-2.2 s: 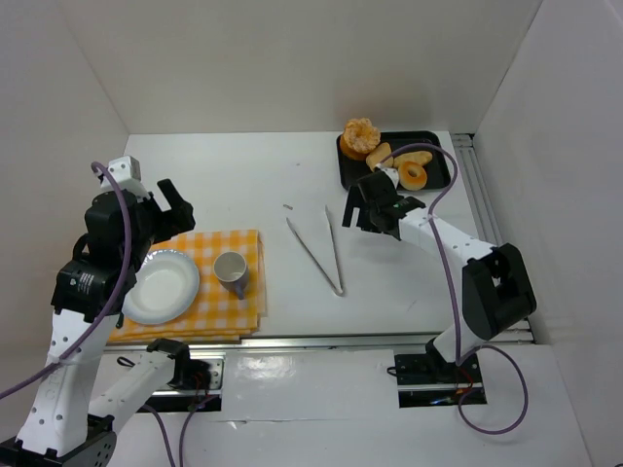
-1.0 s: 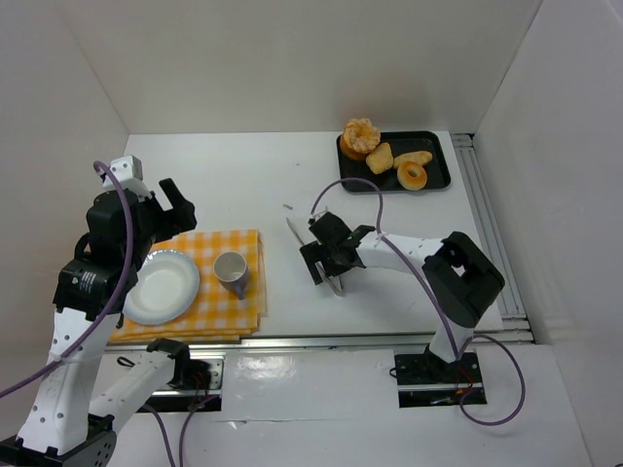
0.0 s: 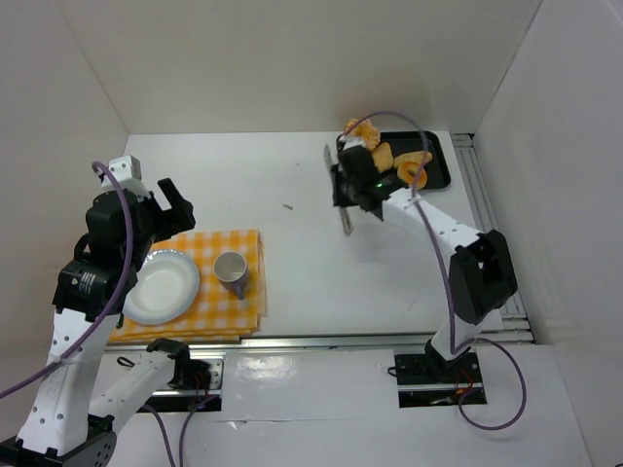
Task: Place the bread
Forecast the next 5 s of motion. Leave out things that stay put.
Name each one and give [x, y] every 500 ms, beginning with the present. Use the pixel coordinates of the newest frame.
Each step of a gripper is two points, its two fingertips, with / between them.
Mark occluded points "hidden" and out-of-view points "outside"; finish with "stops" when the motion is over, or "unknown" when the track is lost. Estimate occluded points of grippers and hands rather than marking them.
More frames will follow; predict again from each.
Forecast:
metal tongs: [338, 190] [419, 164] [430, 161] [430, 167] [431, 166] [411, 146] [299, 164] [188, 235] [182, 255] [189, 246] [238, 210]
oblong bread piece: [413, 160] [411, 160] [411, 160] [412, 160] [415, 152] [386, 132] [258, 154] [143, 249] [142, 272] [153, 273] [159, 273]
robot's left gripper: [152, 214]/[189, 204] [152, 213]/[189, 203] [151, 213]/[189, 203] [153, 211]/[190, 201] [153, 211]/[191, 201] [150, 210]/[188, 200] [151, 203]/[189, 194] [143, 198]/[182, 189] [145, 202]/[184, 193] [148, 202]/[186, 193] [174, 155]/[207, 147]
robot's right gripper: [336, 197]/[343, 197] [418, 164]/[428, 170] [425, 159]/[435, 167] [431, 165]/[444, 177] [425, 177]/[429, 182] [438, 138]/[441, 141] [287, 172]/[289, 172] [185, 245]/[187, 244] [191, 261]/[193, 260] [190, 263]/[201, 258] [229, 206]/[244, 202]

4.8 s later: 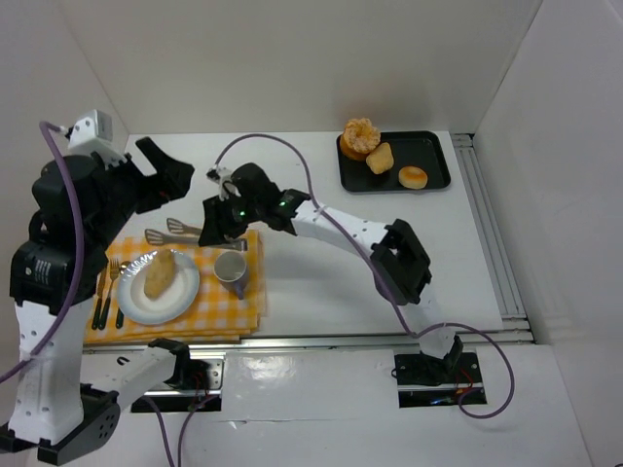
metal tongs: [193, 236] [287, 181] [359, 151] [382, 148] [383, 139] [308, 140] [228, 210] [208, 235] [210, 260] [210, 273] [204, 266]
large round sugared bread: [359, 139] [359, 139] [359, 139] [360, 138] [365, 126] [273, 125] [187, 206] [162, 235] [164, 264] [166, 279] [167, 274]
robot's left gripper: [155, 178]/[191, 166] [182, 162]/[214, 154] [167, 162]/[203, 156] [165, 165]/[203, 158] [165, 167]/[202, 160] [162, 177]/[200, 171] [136, 195]/[176, 185] [134, 196]/[174, 186] [137, 197]/[177, 187] stops
robot's right gripper: [201, 243]/[214, 236] [254, 195]/[269, 193] [371, 147]/[387, 155] [380, 150]/[394, 158] [382, 152]/[382, 152] [326, 131]/[326, 131] [216, 232]/[217, 232] [213, 246]/[213, 246] [216, 247]/[217, 247] [219, 285]/[220, 285] [211, 274]/[222, 266]

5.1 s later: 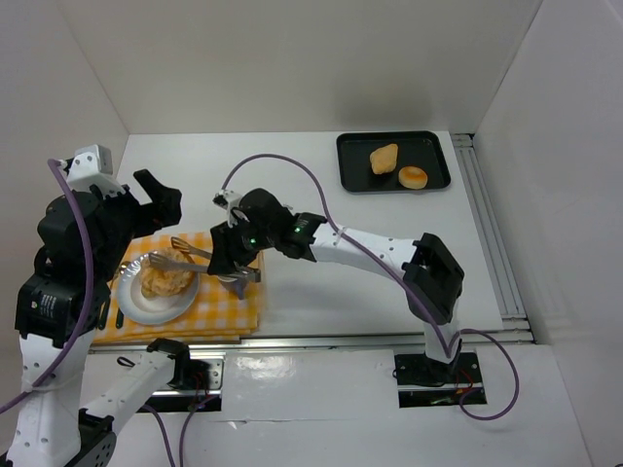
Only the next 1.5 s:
metal tongs: [201, 264] [214, 248] [277, 220] [308, 249]
robot's right gripper: [209, 270]/[222, 261] [213, 255]/[229, 246] [276, 219]/[295, 217] [301, 230]/[321, 229]

